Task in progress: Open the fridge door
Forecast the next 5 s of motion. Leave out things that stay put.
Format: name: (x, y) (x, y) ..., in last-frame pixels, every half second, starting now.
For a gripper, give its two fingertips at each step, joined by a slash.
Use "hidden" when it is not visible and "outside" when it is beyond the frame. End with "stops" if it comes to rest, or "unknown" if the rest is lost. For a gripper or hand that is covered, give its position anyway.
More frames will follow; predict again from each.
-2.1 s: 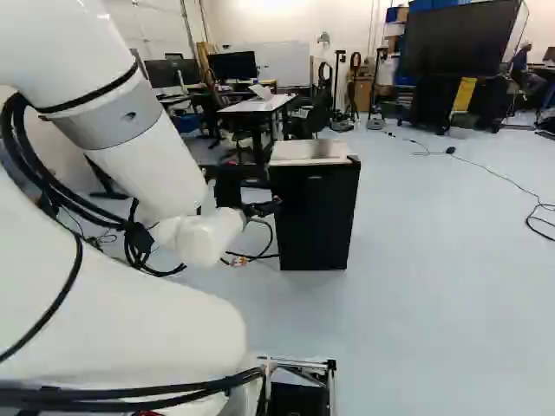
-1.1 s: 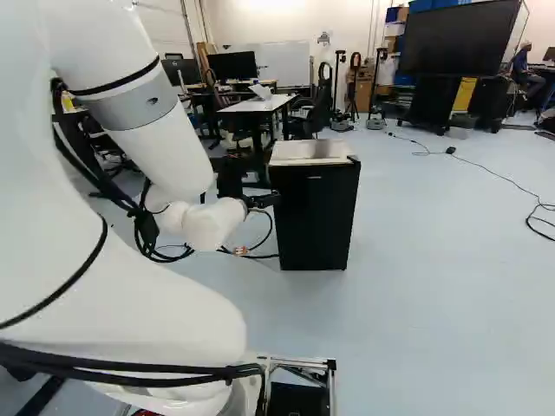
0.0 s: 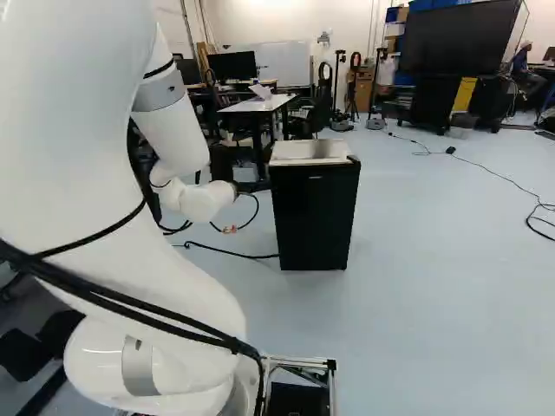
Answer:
robot's right gripper: (228, 182)/(263, 183) (222, 177)/(256, 179) (217, 174)/(250, 177) (215, 178)/(246, 182) (213, 180)/(243, 185) (215, 181)/(243, 186) (216, 182)/(242, 189) (221, 177)/(244, 186) (234, 174)/(255, 186) (249, 173)/(268, 188) (261, 174)/(278, 189)

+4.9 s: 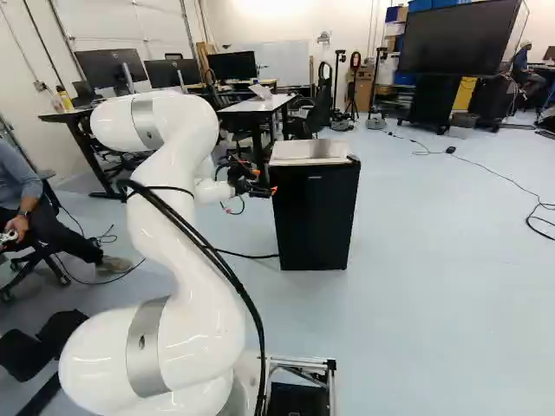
robot's right gripper: (260, 174)/(277, 189) (261, 175)/(279, 188) (261, 176)/(279, 186) (261, 176)/(280, 186) (264, 176)/(282, 186) (267, 176)/(286, 186) (271, 177)/(289, 187) (271, 183)/(290, 193) (265, 183)/(284, 193) (262, 180)/(281, 190) (263, 178)/(281, 188)

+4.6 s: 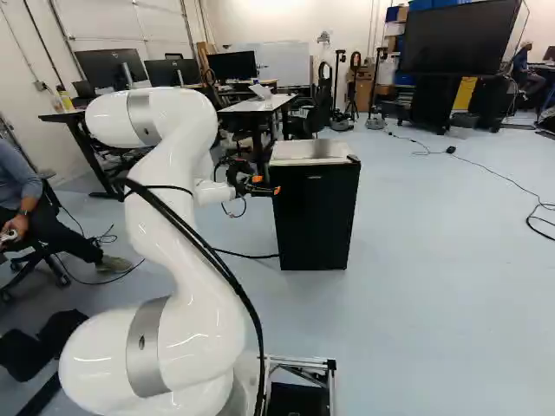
black mini fridge door: (315, 216) (315, 216) (315, 216) (315, 216) (315, 216) (315, 216) (315, 219) (316, 225) (318, 228) (319, 230) (321, 232)
robot's right gripper: (262, 179)/(281, 189) (263, 178)/(281, 188) (263, 177)/(281, 187) (265, 175)/(283, 186) (269, 174)/(286, 185) (270, 173)/(287, 184) (277, 176)/(294, 188) (279, 182)/(296, 194) (280, 188)/(298, 199) (283, 193)/(302, 204) (289, 197)/(309, 208)

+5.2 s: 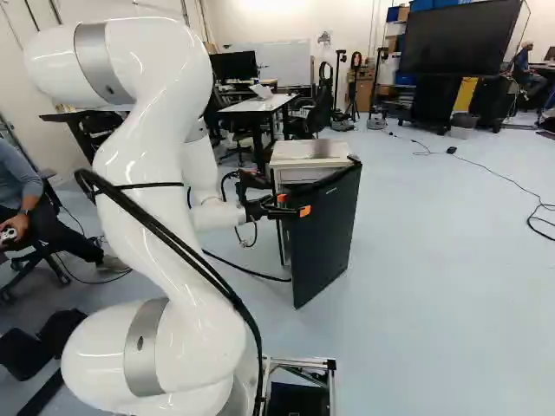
black mini fridge door: (322, 233) (328, 237) (330, 238) (331, 239) (333, 240) (337, 242) (344, 244) (356, 245) (368, 245) (376, 244) (381, 244)
robot's right gripper: (292, 198)/(311, 210) (300, 202)/(320, 215) (301, 203)/(321, 216) (306, 203)/(325, 217) (317, 204)/(334, 220) (332, 204)/(347, 224) (349, 204)/(361, 226) (367, 204)/(376, 229) (385, 205)/(390, 232) (402, 206)/(404, 235) (412, 206)/(412, 236)

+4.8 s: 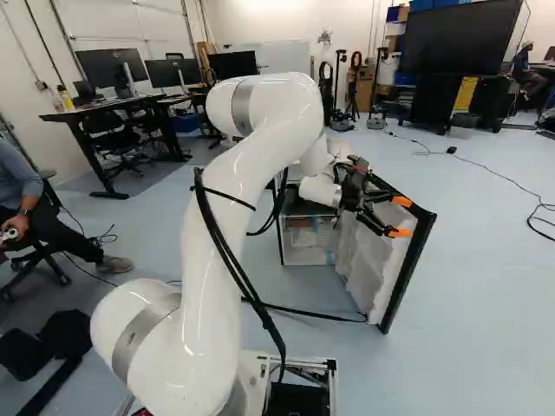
robot's right gripper: (412, 206)/(411, 235) (404, 203)/(408, 232) (385, 196)/(399, 220) (361, 191)/(382, 209) (343, 189)/(368, 202) (340, 187)/(365, 200) (329, 183)/(357, 195) (310, 179)/(341, 189) (283, 179)/(316, 187) (260, 186)/(296, 191) (245, 194)/(283, 196)

